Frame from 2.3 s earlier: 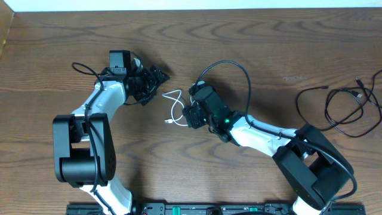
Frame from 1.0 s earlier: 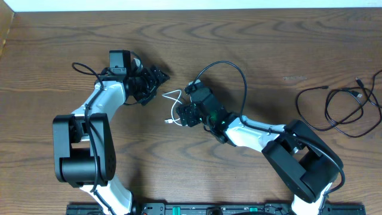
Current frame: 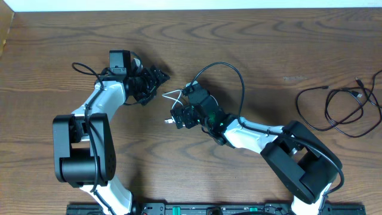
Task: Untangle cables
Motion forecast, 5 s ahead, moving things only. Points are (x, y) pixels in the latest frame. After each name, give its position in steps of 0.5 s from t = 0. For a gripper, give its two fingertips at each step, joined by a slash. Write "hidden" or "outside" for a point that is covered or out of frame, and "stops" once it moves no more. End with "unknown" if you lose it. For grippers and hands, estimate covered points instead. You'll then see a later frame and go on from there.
robot's left gripper: (155, 92)/(168, 77) (155, 92)/(168, 77) (153, 93)/(167, 76) (148, 93)/(164, 76) (151, 99)/(152, 98) (163, 133)/(164, 132) (166, 121)/(176, 118) (175, 116)/(188, 112) (183, 109)/(184, 109) (191, 105)/(192, 104) (185, 111)/(192, 109)
robot's right gripper: (172, 112)/(194, 102) (175, 105)/(198, 93) (202, 99)/(226, 88) (203, 95)/(228, 84) (207, 96)/(232, 86) (211, 99)/(237, 87) (212, 97)/(239, 83) (238, 91)/(252, 86) (233, 93)/(248, 88) (232, 92)/(247, 88) (226, 94)/(240, 89)

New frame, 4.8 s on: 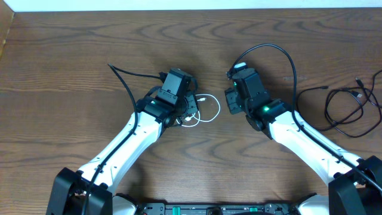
white cable: (193, 109) (189, 109) (187, 108) (187, 108) (193, 104) (213, 99) (243, 99) (274, 99) (297, 101) (310, 104) (306, 104)
robot's left gripper: (187, 102)/(192, 101) (162, 123)/(178, 117) (128, 131)/(153, 116) stops
robot's right gripper: (228, 93)/(242, 88) (220, 94)/(234, 88) (199, 107)/(213, 99) (191, 114)/(197, 110) (208, 103)/(208, 103) (222, 93)/(222, 93) (232, 89)/(232, 89) (288, 86)/(288, 86) (319, 92)/(319, 92) (326, 97)/(326, 97) (324, 97)/(328, 101)

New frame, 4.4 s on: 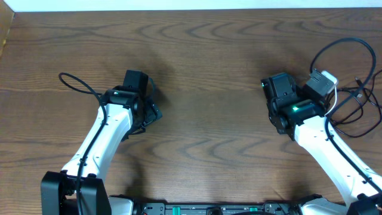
white cable: (310, 104) (307, 104) (303, 104) (297, 107) (296, 107) (299, 107) (312, 108) (318, 111) (318, 113) (313, 113) (306, 112)
robot's right gripper: (324, 95)/(324, 95) (325, 98)/(327, 100) (302, 82)/(323, 101) (265, 86)/(288, 85) (270, 93)/(285, 91) (283, 90)/(283, 90) (315, 96)/(315, 96) (328, 99)/(328, 99) (338, 109)/(339, 111) (329, 100)/(336, 111) (291, 83)/(311, 93)

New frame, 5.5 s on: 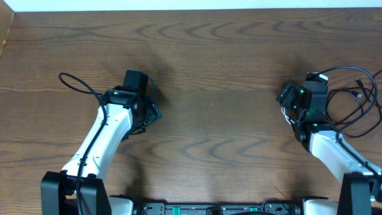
white cable: (302, 112) (301, 112) (306, 100) (318, 92) (334, 101) (343, 116) (348, 118) (343, 121) (340, 122) stops
robot's right gripper: (285, 85)/(304, 94) (291, 91)/(292, 91) (286, 82)/(286, 82) (325, 65)/(325, 65) (369, 72)/(369, 72) (380, 84)/(380, 84) (375, 100)/(375, 100) (359, 98)/(359, 98) (349, 96)/(355, 103) (341, 89)/(361, 110) (328, 79)/(354, 93)

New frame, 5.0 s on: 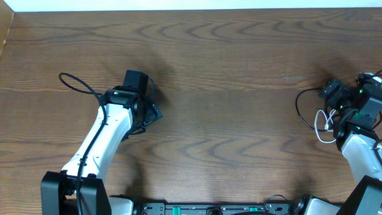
robot's right gripper: (328, 79)/(354, 93) (314, 89)/(338, 103) (311, 95)/(334, 109) (311, 95)/(334, 109) (311, 96)/(333, 111) (317, 93)/(341, 107) (327, 96)/(358, 108) (316, 115)/(344, 129) (292, 150)/(316, 166) (286, 156)/(309, 172) (271, 153)/(297, 157)

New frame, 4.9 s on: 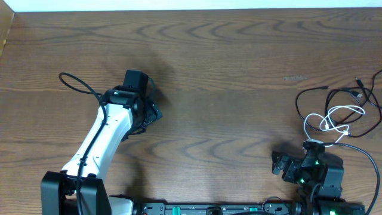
robot's right gripper: (273, 153)/(299, 158) (254, 163)/(279, 158) (264, 153)/(290, 151) (265, 152)/(291, 151) (266, 142)/(293, 139) (274, 124)/(304, 115) (267, 126)/(295, 119) (267, 126)/(295, 119) (267, 126)/(295, 119) (273, 123)/(302, 118) (278, 122)/(307, 118)

